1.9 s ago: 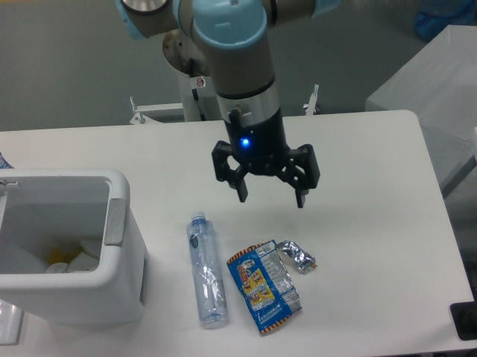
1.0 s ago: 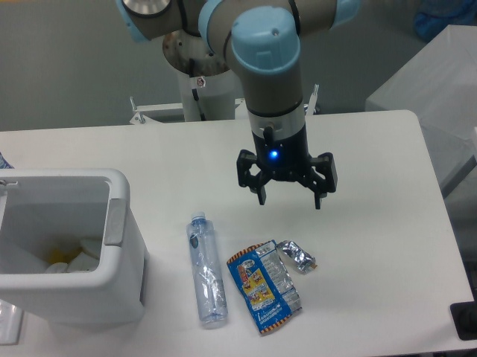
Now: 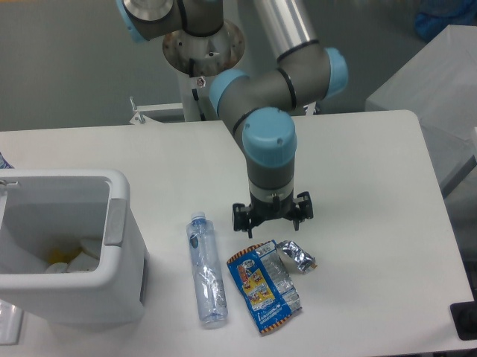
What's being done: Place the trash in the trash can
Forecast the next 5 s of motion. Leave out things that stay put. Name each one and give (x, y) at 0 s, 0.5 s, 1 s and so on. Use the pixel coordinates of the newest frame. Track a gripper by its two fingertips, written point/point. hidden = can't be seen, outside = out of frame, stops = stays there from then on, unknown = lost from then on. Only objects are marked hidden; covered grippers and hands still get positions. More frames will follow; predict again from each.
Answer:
blue snack wrapper: (267, 283) (267, 283) (267, 283) (267, 283) (265, 285) (280, 281) (277, 278) (202, 257) (140, 234) (87, 213) (54, 206)
gripper: (294, 227)/(251, 234) (296, 237)/(257, 251) (307, 243)/(271, 260) (308, 242)/(277, 259) (295, 250)/(288, 254) (299, 258)/(299, 258) (306, 249)/(306, 249) (200, 231)/(199, 231) (101, 151)/(101, 151) (20, 125)/(17, 123) (22, 184)/(13, 180)

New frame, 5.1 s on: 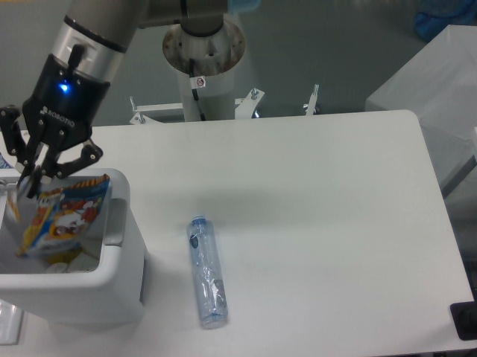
blue snack wrapper: (63, 216) (73, 262) stops
gripper: (26, 190)/(17, 185) (65, 209)/outside (197, 222)/(136, 221) (238, 256)/(187, 264) (252, 281)/(209, 292) (243, 299)/(201, 309) (236, 305)/(195, 314) (233, 307)/(196, 314) (232, 309)/(203, 315) stops

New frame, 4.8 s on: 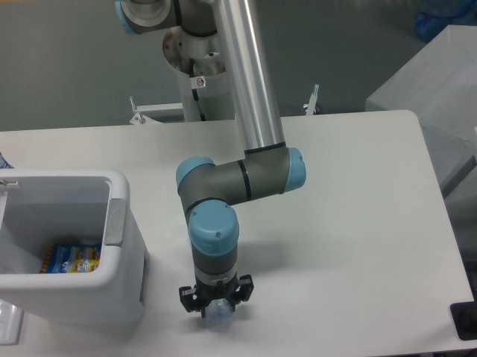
clear plastic bottle: (211, 271) (222, 269) (234, 268) (233, 260) (229, 250) (185, 230) (98, 219) (52, 222) (41, 230) (37, 251) (42, 249)
gripper: (231, 309)/(204, 315) (233, 307)/(205, 312) (256, 304)/(226, 310) (288, 299)/(254, 306) (272, 301)/(228, 304) (201, 268)/(147, 264) (104, 239)/(47, 230) (29, 253)/outside (21, 269)/outside (28, 276)/outside (38, 270)/outside

